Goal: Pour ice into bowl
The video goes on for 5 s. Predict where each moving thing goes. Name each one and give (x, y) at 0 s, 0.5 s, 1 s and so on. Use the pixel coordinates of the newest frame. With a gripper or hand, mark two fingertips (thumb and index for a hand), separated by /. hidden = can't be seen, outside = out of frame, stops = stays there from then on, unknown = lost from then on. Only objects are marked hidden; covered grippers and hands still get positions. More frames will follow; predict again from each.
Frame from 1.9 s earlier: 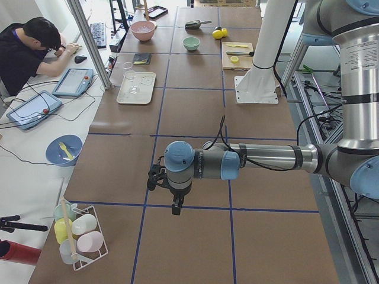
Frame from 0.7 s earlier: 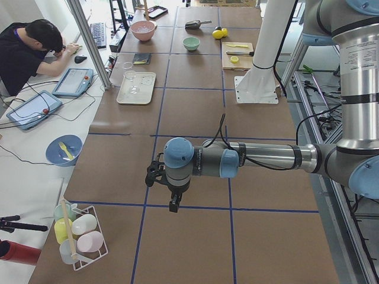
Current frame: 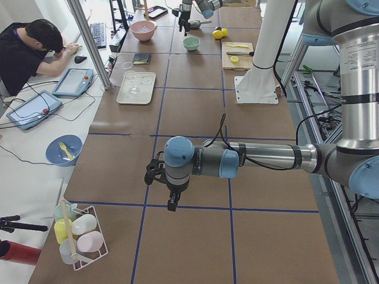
green bowl: (191, 44) (191, 44) (191, 44) (189, 47) (186, 50) (182, 68) (178, 85) (182, 95) (185, 105) stops
robot's right gripper: (187, 32)/(182, 28) (189, 40)/(185, 35) (191, 40)/(188, 36) (190, 40)/(190, 39) (185, 43)/(185, 43) (179, 57)/(179, 57) (177, 80)/(177, 80) (182, 95)/(183, 95) (183, 97)/(183, 94) (169, 81)/(170, 75) (162, 45)/(162, 40)

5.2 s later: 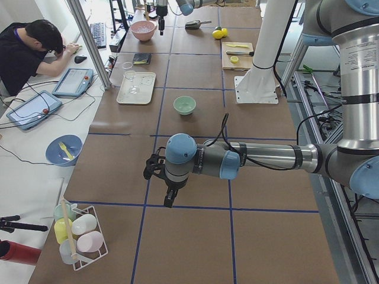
robot's left gripper: (170, 202)/(178, 181) (155, 188)/(168, 170) (143, 168)/(158, 153) (149, 153)/(161, 138) (168, 151)/(173, 136) (182, 156)/(184, 141) (184, 162)/(185, 148) (181, 163)/(182, 149) (176, 168)/(177, 154) (171, 166)/(171, 152) (169, 167)/(169, 153)
robot's right gripper: (163, 29)/(162, 25) (174, 9)/(170, 3) (190, 3)/outside (196, 4)/outside stops

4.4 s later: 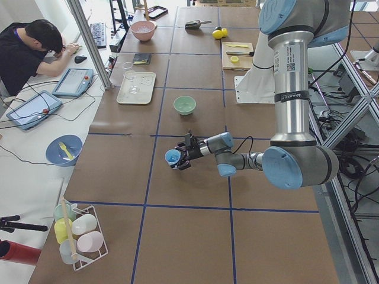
light blue cup: (174, 159) (172, 157) (171, 156) (170, 144) (169, 123) (168, 114) (168, 111) (172, 108) (174, 106) (176, 105) (177, 104)
robot's left gripper: (171, 166)/(171, 152) (169, 167)/(169, 153) (169, 167)/(168, 155) (168, 156)/(169, 146) (164, 131)/(168, 123) (162, 118)/(167, 114) (160, 114)/(166, 113) (166, 109)/(171, 112) (167, 104)/(172, 110) (170, 101)/(173, 110) (173, 99)/(176, 109)

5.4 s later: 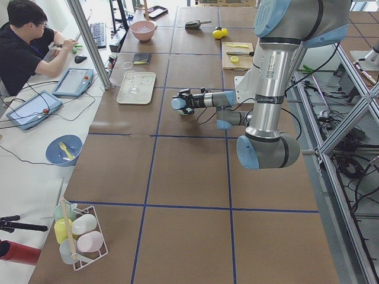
light blue cup: (178, 103) (180, 98) (182, 94) (188, 86) (198, 74) (201, 73) (195, 82) (187, 94) (180, 108) (176, 127) (175, 142)
hand on the right: (71, 40)/(78, 42) (56, 35)/(62, 35) (40, 30)/(46, 27) (34, 27)/(39, 23) (35, 27)/(41, 23) (35, 27)/(41, 23) (35, 27)/(42, 23) (36, 27)/(43, 23) (36, 27)/(43, 23) stops
robot's left gripper: (173, 98)/(176, 109) (173, 97)/(175, 107) (174, 90)/(176, 100) (181, 84)/(184, 90) (189, 80)/(195, 76) (192, 79)/(198, 71) (198, 73)/(206, 65) (191, 88)/(199, 81) (175, 113)/(180, 104) (173, 141)/(175, 130) (170, 162)/(170, 151)

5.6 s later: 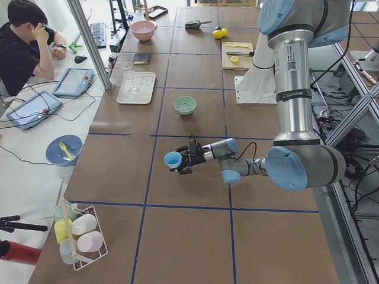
hand on the right: (31, 28)/(39, 24) (31, 28)/(41, 25) (39, 30)/(45, 26) (45, 30)/(50, 28) (50, 31)/(55, 29) (54, 32)/(59, 30) (59, 34)/(65, 33) (65, 39)/(71, 38) (70, 44)/(77, 43) (74, 46)/(80, 46) (75, 46)/(82, 46)
robot's left gripper: (170, 170)/(169, 158) (172, 170)/(171, 158) (175, 172)/(174, 157) (175, 165)/(175, 151) (170, 157)/(172, 143) (156, 160)/(164, 148) (150, 176)/(161, 162) (155, 198)/(161, 178) (162, 202)/(168, 182) (166, 197)/(172, 176) (164, 192)/(170, 172)
robot's right gripper: (199, 1)/outside (198, 1)/outside (198, 1)/outside (198, 0)/outside outside outside outside outside (182, 12)/(178, 9) (180, 44)/(177, 39) (179, 76)/(179, 68)

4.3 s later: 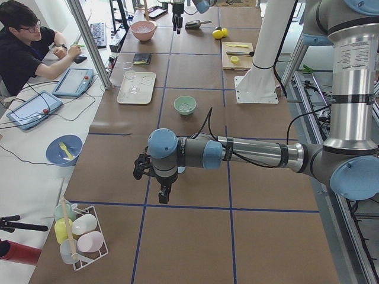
green bowl: (185, 105) (185, 105) (185, 105) (185, 106) (185, 102) (182, 78) (181, 58) (185, 51) (189, 44) (192, 39) (192, 39)
hand on the left: (55, 50)/(53, 53) (55, 50)/(53, 53) (55, 50)/(53, 53) (55, 50)/(53, 53) (54, 50)/(53, 53) (54, 50)/(53, 53) (56, 49)/(54, 52) (61, 47)/(63, 50) (67, 45)/(71, 47) (72, 44)/(78, 46) (72, 44)/(78, 46)
robot's left gripper: (166, 200)/(171, 179) (165, 194)/(171, 174) stops
robot's right gripper: (179, 27)/(176, 24) (181, 61)/(179, 55) (180, 91)/(180, 82) (183, 100)/(183, 93) (182, 95)/(182, 95) (175, 74)/(175, 73) (180, 50)/(180, 49) (187, 37)/(187, 36) (191, 33)/(191, 33) (191, 32)/(189, 30) (189, 20)/(185, 16)

